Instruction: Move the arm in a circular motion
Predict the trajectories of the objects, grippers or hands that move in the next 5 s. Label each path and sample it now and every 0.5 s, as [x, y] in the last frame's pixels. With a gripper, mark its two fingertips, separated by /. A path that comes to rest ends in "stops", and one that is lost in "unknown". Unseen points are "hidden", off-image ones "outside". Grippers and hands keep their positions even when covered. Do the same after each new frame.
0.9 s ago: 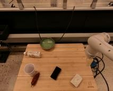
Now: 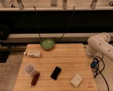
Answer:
robot's right gripper: [87, 65]/[84, 53] [87, 65]/[84, 53] [84, 65]/[81, 52] [80, 64]/[77, 52] [77, 63]/[73, 51] [74, 63]/[71, 51] [73, 63]/[70, 52] [73, 63]/[70, 52] [73, 64]/[70, 52] [73, 64]/[70, 53] [73, 65]/[71, 53]

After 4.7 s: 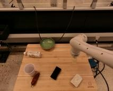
robot's right gripper: [73, 65]/[71, 53] [73, 65]/[71, 54] [74, 65]/[71, 54] [74, 65]/[71, 54] [74, 65]/[71, 54] [74, 65]/[71, 54] [75, 65]/[72, 55] [74, 65]/[71, 54] [75, 65]/[72, 54] stops

